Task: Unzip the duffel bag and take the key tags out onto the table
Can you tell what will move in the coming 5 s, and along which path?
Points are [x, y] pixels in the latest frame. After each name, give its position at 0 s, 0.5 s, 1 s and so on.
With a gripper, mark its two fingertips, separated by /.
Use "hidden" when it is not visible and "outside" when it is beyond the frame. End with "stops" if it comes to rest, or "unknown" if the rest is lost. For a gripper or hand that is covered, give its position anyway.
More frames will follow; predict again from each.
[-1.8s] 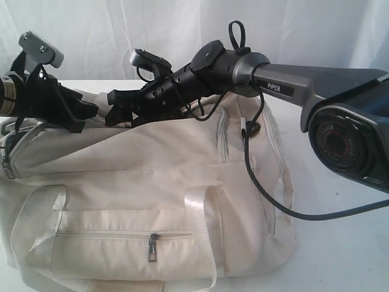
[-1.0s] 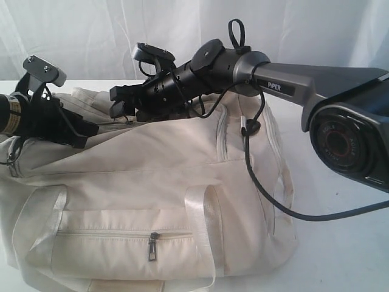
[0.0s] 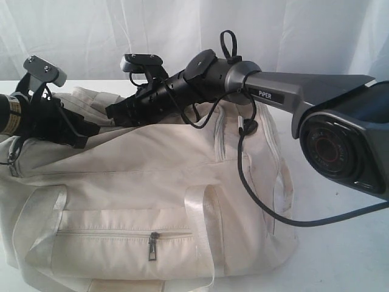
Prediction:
robot's left gripper: [85, 123]/[104, 131] [85, 123]/[104, 131] [88, 123]/[104, 130] [92, 127]/[95, 128] stops
robot's right gripper: [114, 123]/[121, 122] [113, 105]/[120, 104] [123, 93]/[129, 91] [175, 66]/[175, 66] [146, 70]/[161, 73] [124, 85]/[145, 89] [129, 97]/[150, 99] [138, 102]/[159, 107] [134, 110]/[152, 116] [127, 112]/[143, 118] [130, 119]/[144, 123]

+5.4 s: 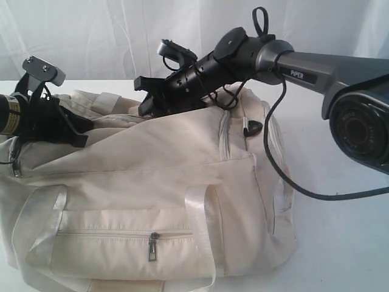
robot's left gripper: [94, 127]/[97, 128] [94, 127]/[97, 128] [95, 127]/[98, 128] [96, 127]/[99, 129] [139, 108]/[152, 115] [152, 160]/[163, 168] [158, 164]/[168, 171] stops
robot's right gripper: [139, 113]/[152, 117] [158, 103]/[171, 107] [186, 95]/[186, 95] [165, 94]/[182, 107] [167, 115]/[183, 129] [158, 89]/[171, 106] [167, 114]/[184, 126] [164, 120]/[182, 133] [157, 119]/[174, 134] [139, 106]/[153, 125] [133, 114]/[146, 128]

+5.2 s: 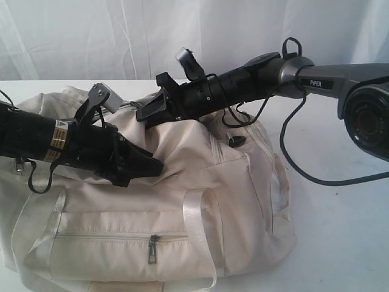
robot's left gripper: [158, 164]/[168, 172] [158, 164]/[168, 172] [158, 164]/[168, 172] [157, 164]/[167, 172] [129, 79]/[144, 90] [117, 88]/[132, 111] [149, 89]/[158, 103] [142, 94]/[145, 97] [139, 93]/[142, 96] [135, 92]/[138, 95] [130, 90]/[133, 93]
robot's right gripper: [133, 119]/[142, 128] [140, 114]/[145, 120] [153, 109]/[154, 110] [186, 92]/[186, 92] [191, 96]/[192, 97] [192, 96]/[192, 97] [192, 97]/[192, 97] [202, 88]/[202, 88] [250, 79]/[250, 80] [257, 99]/[257, 99] [231, 103]/[232, 103]

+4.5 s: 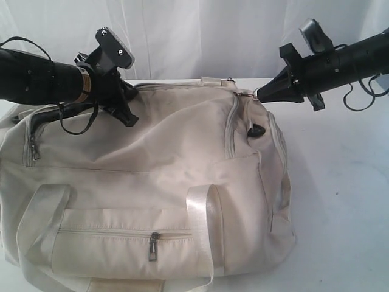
cream duffel bag: [145, 184] [145, 184] [145, 184] [145, 184] [145, 183] [145, 182] [145, 182] [145, 182] [145, 181] [145, 177] [145, 174]
robot's left gripper: [135, 92]/[138, 95] [130, 90]/[133, 93] [126, 89]/[130, 92] [125, 89]/[129, 92] [125, 89]/[129, 91] [76, 1]/[112, 9] [70, 73]/[102, 80] [89, 99]/[117, 108] [103, 96]/[128, 106] [120, 110]/[123, 111] [121, 57]/[123, 58]
robot's right gripper: [257, 99]/[257, 99] [231, 103]/[232, 103] [237, 113]/[238, 113] [226, 146]/[226, 146] [250, 196]/[250, 196] [239, 178]/[256, 178] [233, 47]/[270, 62] [235, 41]/[273, 56] [237, 39]/[275, 54] [237, 36]/[275, 52] [237, 38]/[275, 51]

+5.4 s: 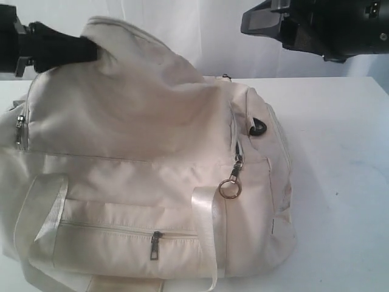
cream duffel bag: [145, 172] [145, 175] [145, 178] [145, 181] stops
ring of colourful key tags: hidden hidden hidden hidden [108, 153] [108, 153] [108, 153] [108, 153] [107, 153] [106, 154] [110, 128]
robot's left gripper: [99, 54]/[101, 53] [86, 145]/[88, 146] [76, 209]/[78, 210] [74, 222]/[76, 223] [70, 222]/[81, 229] [61, 149]/[77, 158] [22, 88]/[45, 91] outside outside stops
robot's right gripper: [244, 24]/[282, 39] [204, 33]/[210, 40] [154, 69]/[161, 74] [157, 113]/[164, 115] [156, 173]/[162, 175] [142, 220]/[151, 219] [121, 174]/[134, 169] [118, 105]/[145, 101] [93, 144]/[129, 138] [107, 149]/[124, 146] [102, 107]/[114, 105]

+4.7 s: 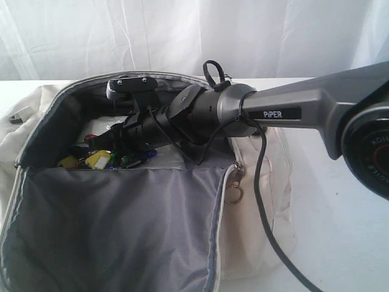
ring of colourful key tags: [106, 155] [113, 109] [181, 41] [307, 44] [346, 120] [324, 165] [321, 180] [325, 181] stops
robot's right gripper: [108, 148]/[122, 144] [102, 69]/[114, 66] outside outside [354, 74]/[365, 74] [323, 143]/[332, 144] [319, 149]/[333, 152] [327, 104]/[354, 108] outside outside outside

